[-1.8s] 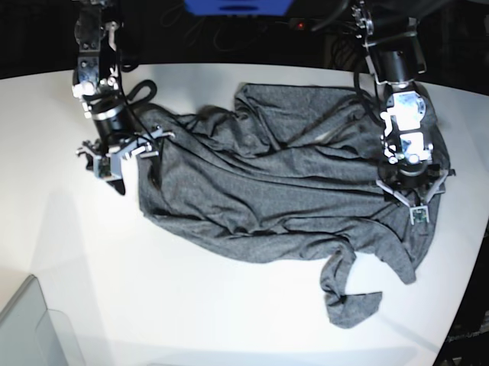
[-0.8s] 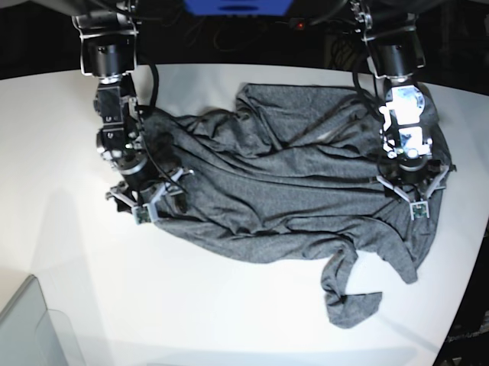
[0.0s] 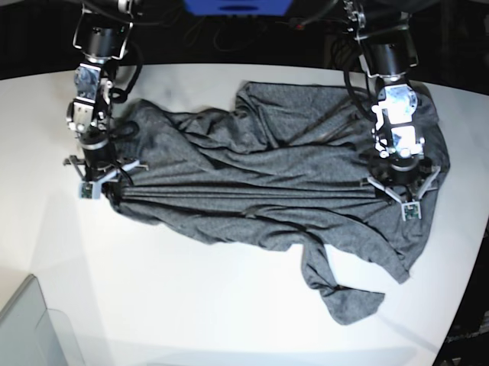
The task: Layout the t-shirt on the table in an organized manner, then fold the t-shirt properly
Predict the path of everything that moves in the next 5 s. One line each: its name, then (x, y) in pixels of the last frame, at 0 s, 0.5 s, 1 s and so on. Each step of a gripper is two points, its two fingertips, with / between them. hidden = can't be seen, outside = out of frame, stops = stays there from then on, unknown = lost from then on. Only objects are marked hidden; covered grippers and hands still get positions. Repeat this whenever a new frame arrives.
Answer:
grey long-sleeved t-shirt: (294, 177) (293, 175) (292, 172) (291, 172) (291, 172) (291, 172) (291, 174) (291, 177) (284, 175) stops
robot's left gripper: (413, 194)/(390, 197) (408, 197)/(384, 201) (385, 232)/(363, 241) (374, 239)/(357, 253) (373, 236)/(355, 250) (360, 248)/(360, 248) (356, 299)/(356, 300) (361, 288)/(342, 305) (394, 237)/(368, 257) (413, 210)/(387, 228) (432, 191)/(409, 213)
robot's right gripper: (114, 195)/(112, 195) (105, 175)/(103, 175) (108, 168)/(102, 168) (109, 168)/(101, 167) (109, 168)/(101, 167) (109, 168)/(101, 167) (109, 167)/(101, 166) (104, 166)/(96, 165) (92, 189)/(83, 188) (94, 183)/(77, 181) (139, 201)/(108, 204)

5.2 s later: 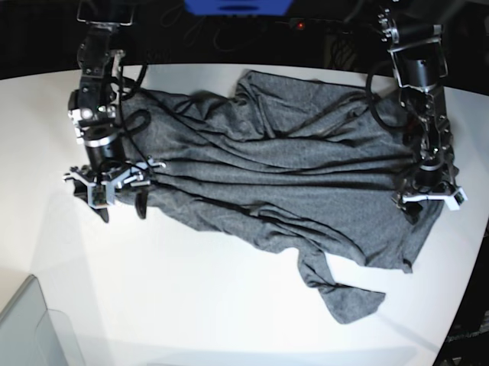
grey long-sleeved t-shirt: (286, 173) (286, 173) (285, 174) (283, 180) (284, 178) (285, 178) (285, 178) (284, 179) (283, 181) (283, 181) (279, 183)
robot's left gripper: (432, 191)/(409, 213) (433, 191)/(410, 212) (433, 187)/(411, 208) (434, 185)/(411, 206) (427, 189)/(404, 211) (434, 220)/(409, 241) (422, 250)/(400, 275) (421, 232)/(393, 249) (427, 229)/(400, 247) (427, 260)/(397, 278) (439, 211)/(405, 225)
robot's right gripper: (142, 213)/(111, 215) (218, 197)/(192, 215) (217, 210)/(197, 223) (152, 252)/(150, 252) (151, 239)/(134, 238) (170, 234)/(147, 236) (187, 232)/(163, 237) (186, 234)/(162, 239) (146, 243)/(123, 243) (113, 269)/(87, 265) (156, 198)/(130, 199)

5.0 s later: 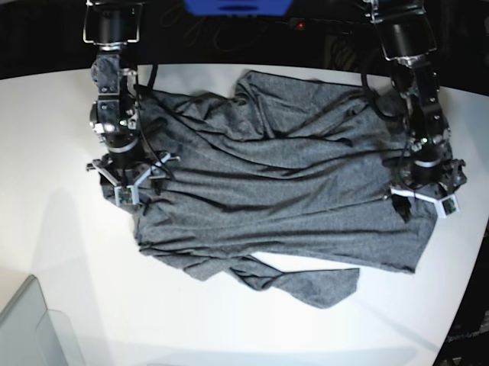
grey long-sleeved t-shirt: (279, 183) (270, 187) (262, 191) (259, 191) (258, 191) (258, 191) (258, 191) (258, 191) (262, 188) (267, 185) (267, 185)
robot's left gripper: (438, 208)/(405, 221) (433, 188)/(399, 200) (418, 202)/(387, 216) (437, 213)/(403, 227) (429, 161)/(400, 178) (432, 135)/(402, 150) (430, 128)/(401, 142) (422, 129)/(405, 138) (431, 125)/(429, 126) (446, 111)/(445, 112) (456, 96)/(450, 111)
robot's right gripper: (157, 193)/(131, 195) (130, 227)/(106, 228) (99, 225)/(72, 223) (126, 150)/(100, 149) (131, 146)/(106, 144) (130, 146)/(105, 144) (131, 146)/(105, 144) (131, 147)/(105, 145) (131, 148)/(105, 147) (131, 151)/(106, 149) (131, 155)/(102, 154)

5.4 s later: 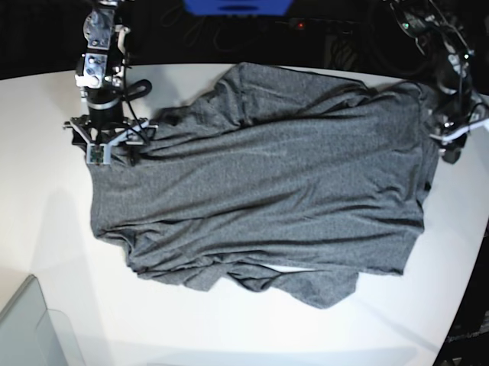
grey long-sleeved t-shirt: (267, 185) (273, 196) (275, 201) stops
robot's left gripper: (457, 145)/(451, 160) (411, 186)/(401, 199) (419, 200)/(410, 213) (427, 223)/(419, 237) (373, 156)/(358, 165) (357, 124)/(340, 130) (343, 124)/(330, 128) (310, 140)/(308, 141) (329, 131)/(327, 131) (337, 131)/(327, 131) (356, 140)/(328, 135)
robot's right gripper: (131, 163)/(101, 162) (127, 198)/(100, 197) (111, 223)/(83, 222) (167, 165)/(135, 169) (166, 161)/(134, 165) (168, 143)/(136, 147) (167, 133)/(136, 137) (167, 136)/(135, 140) (167, 149)/(135, 153) (184, 148)/(152, 154) (159, 150)/(127, 154)

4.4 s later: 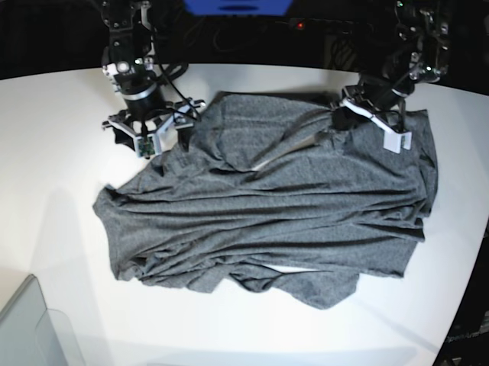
grey long-sleeved t-shirt: (277, 201) (277, 201) (277, 201) (277, 201) (276, 200) (278, 205) (277, 213) stops
robot's left gripper: (338, 127)/(335, 127) (360, 141)/(332, 137) (250, 130)/(220, 112) (235, 117)/(206, 102) (218, 112)/(210, 107) (200, 165)/(198, 165) (272, 218)/(271, 218) (279, 226)/(262, 232) (297, 146)/(277, 154) (300, 129)/(274, 131) (273, 128)/(271, 128)
robot's right gripper: (184, 148)/(152, 154) (172, 149)/(140, 154) (118, 158)/(87, 157) (108, 154)/(77, 152) (109, 154)/(78, 152) (107, 155)/(77, 153) (109, 160)/(78, 158) (154, 155)/(122, 157) (183, 182)/(151, 188) (182, 182)/(150, 188) (176, 182)/(144, 188)

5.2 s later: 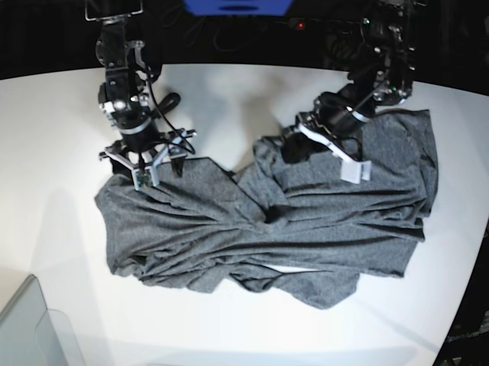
robot's left gripper: (289, 157)/(287, 157) (384, 165)/(383, 167) (401, 144)/(393, 174) (388, 167)/(343, 176) (397, 165)/(347, 162) (394, 165)/(346, 162) (379, 161)/(358, 160) (387, 172)/(385, 172) (417, 189)/(415, 190) (423, 186)/(421, 186) (400, 119)/(399, 119)
robot's right gripper: (177, 175)/(146, 181) (177, 177)/(146, 183) (177, 177)/(146, 183) (178, 177)/(148, 183) (178, 177)/(147, 183) (178, 176)/(147, 182) (178, 177)/(147, 183) (177, 177)/(146, 183) (178, 177)/(147, 183) (172, 182)/(143, 187) (142, 180)/(113, 184)

